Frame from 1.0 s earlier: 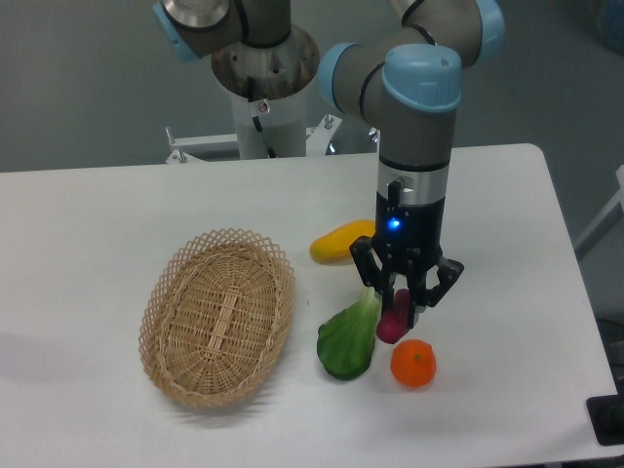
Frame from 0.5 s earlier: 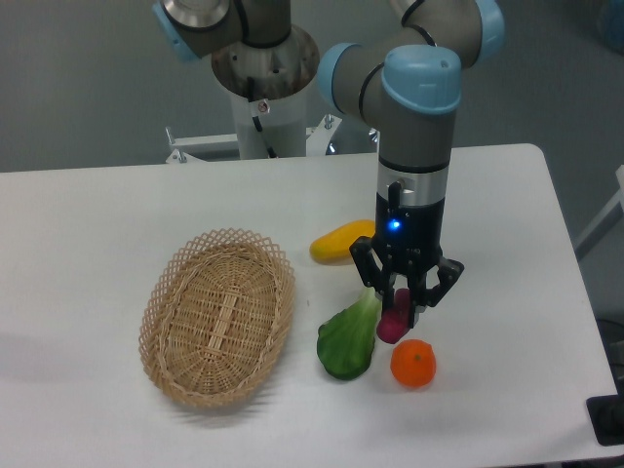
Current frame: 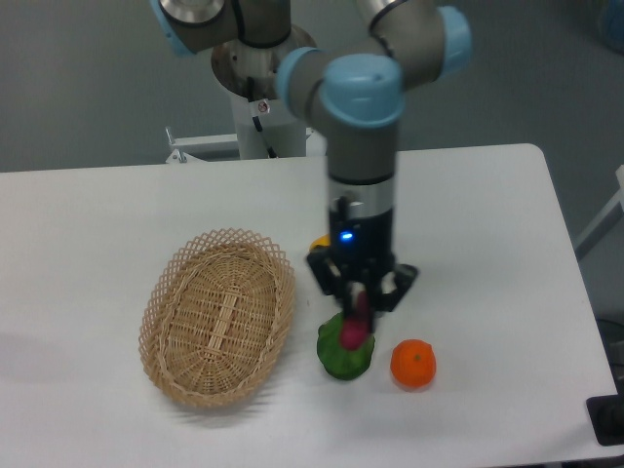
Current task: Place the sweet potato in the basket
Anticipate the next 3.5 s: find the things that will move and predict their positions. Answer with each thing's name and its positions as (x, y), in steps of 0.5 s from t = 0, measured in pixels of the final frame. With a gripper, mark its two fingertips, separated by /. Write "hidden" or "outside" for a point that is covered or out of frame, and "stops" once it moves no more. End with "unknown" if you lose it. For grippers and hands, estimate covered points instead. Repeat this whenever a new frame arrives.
purple sweet potato: (357, 322) (247, 313) (231, 299) (230, 301) (232, 308) stops
gripper: (370, 327)/(360, 324) (256, 318)/(248, 315) (239, 301)/(232, 298) (234, 311)/(227, 307) (254, 317)/(213, 298) (338, 324)/(285, 313) (435, 287)/(379, 269) (461, 236)/(409, 208)

